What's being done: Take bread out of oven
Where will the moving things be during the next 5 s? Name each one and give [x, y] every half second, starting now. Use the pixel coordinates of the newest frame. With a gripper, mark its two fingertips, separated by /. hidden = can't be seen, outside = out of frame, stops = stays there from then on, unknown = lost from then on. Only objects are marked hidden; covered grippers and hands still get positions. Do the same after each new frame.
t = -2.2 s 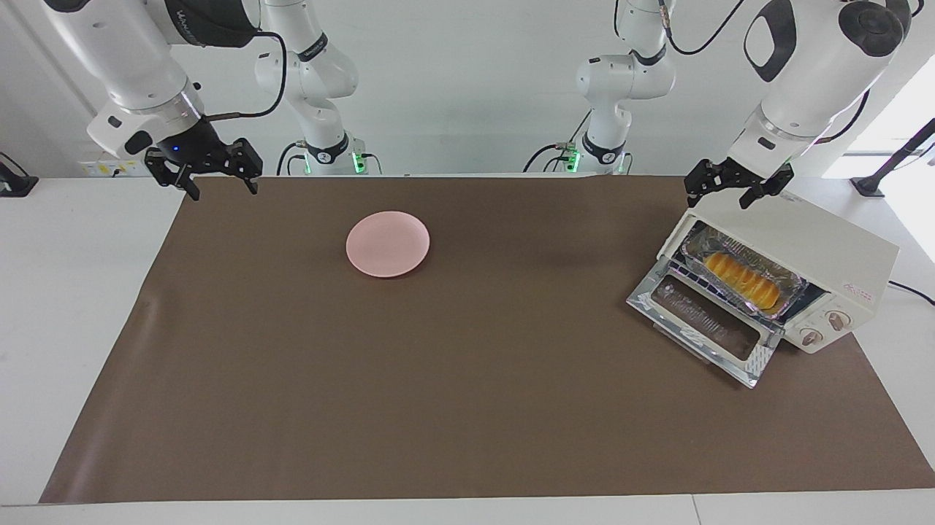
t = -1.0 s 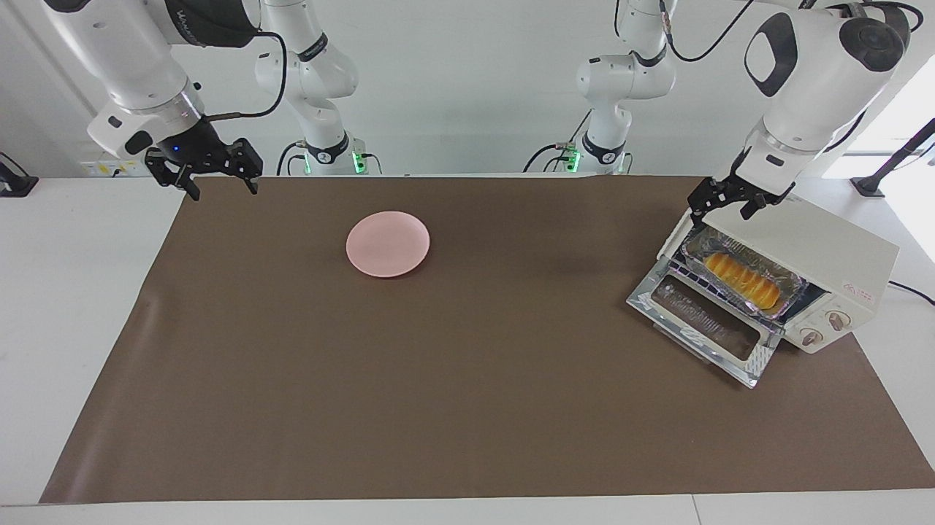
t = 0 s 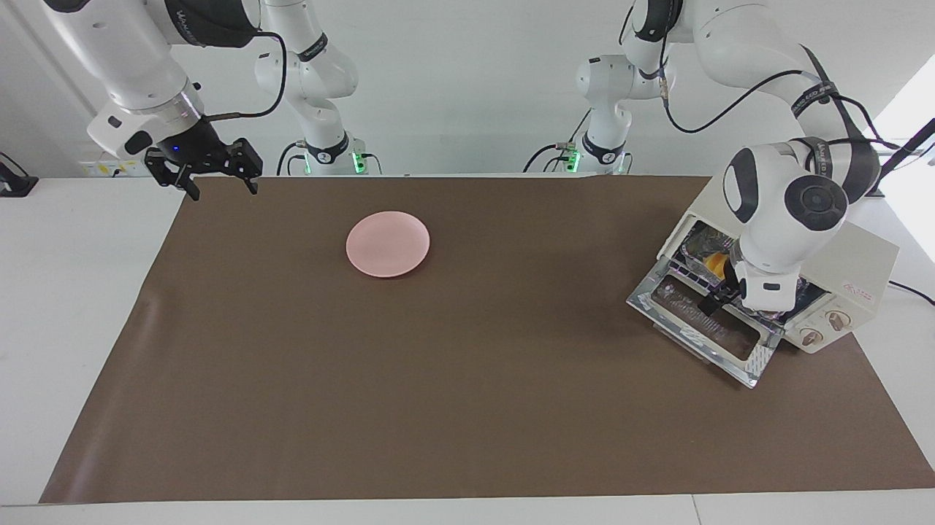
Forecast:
foil tray: [741, 274] [741, 274] [741, 274] [737, 282] [709, 305] [585, 299] [520, 298] stops
yellow ridged bread loaf: [742, 280] [742, 280] [742, 280] [737, 289] [704, 314] [577, 309] [511, 308] stops
robot's left gripper: [711, 310]/[744, 283] [704, 308]/[735, 281] [693, 310]/[723, 285] [704, 300]/[711, 294] [672, 311]/[672, 310] [523, 295]/[524, 295] [487, 294]/[487, 294] [477, 297]/[502, 295] [597, 285]/[640, 272] [721, 225]/[765, 212] [712, 208]/[756, 197]
robot's right gripper: [198, 195]/[252, 190] [198, 195]/[252, 190] [198, 195]/[252, 190] [198, 195]/[252, 190] [198, 195]/[252, 190] [198, 195]/[252, 190] [194, 195]/[248, 190] [198, 196]/[252, 191] [261, 209]/[312, 206] [365, 253]/[412, 254] [430, 298]/[473, 302]

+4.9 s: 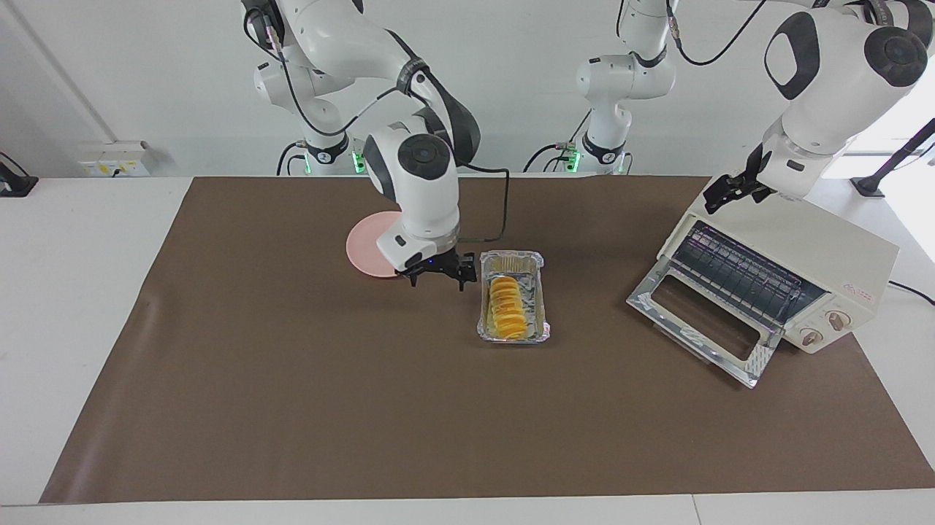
foil tray: [513, 298] [513, 298] [513, 298] [513, 298] [514, 299] [472, 312] [394, 332] [366, 344] stops
yellow ridged bread loaf: [507, 308] [507, 308] [507, 308] [507, 308] [508, 309] [468, 322] [390, 344] [365, 354] stops
robot's right gripper: [416, 284]/[459, 288] [443, 316]/[485, 322] [466, 313]/[506, 318] [467, 319]/[494, 322] [484, 324]/[485, 324] [434, 335]/[434, 335] [356, 359]/[357, 359] [333, 370]/[334, 370] [316, 358]/[346, 359] [330, 342]/[375, 343] [344, 350]/[385, 350]

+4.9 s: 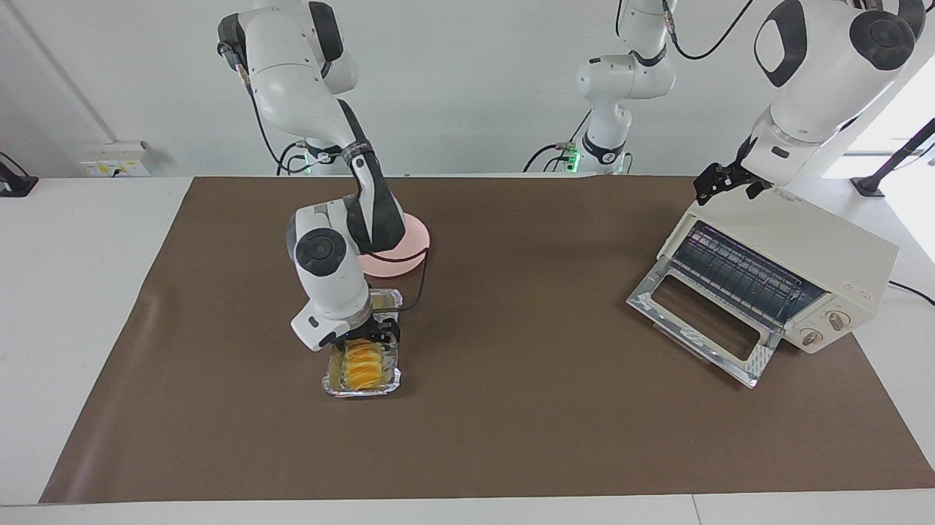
yellow ridged bread loaf: [364, 354] [366, 357] [362, 360] [358, 331] [367, 276] [377, 250] [389, 254] stops
robot's right gripper: [343, 347]/[385, 348] [350, 352]/[380, 352] [357, 353]/[365, 353] [352, 329]/[361, 330] [366, 253]/[375, 254] [373, 237]/[381, 237] [389, 249]/[396, 249] [388, 250]/[400, 250] [371, 239]/[409, 240] [287, 225]/[334, 224] [216, 184]/[269, 179]

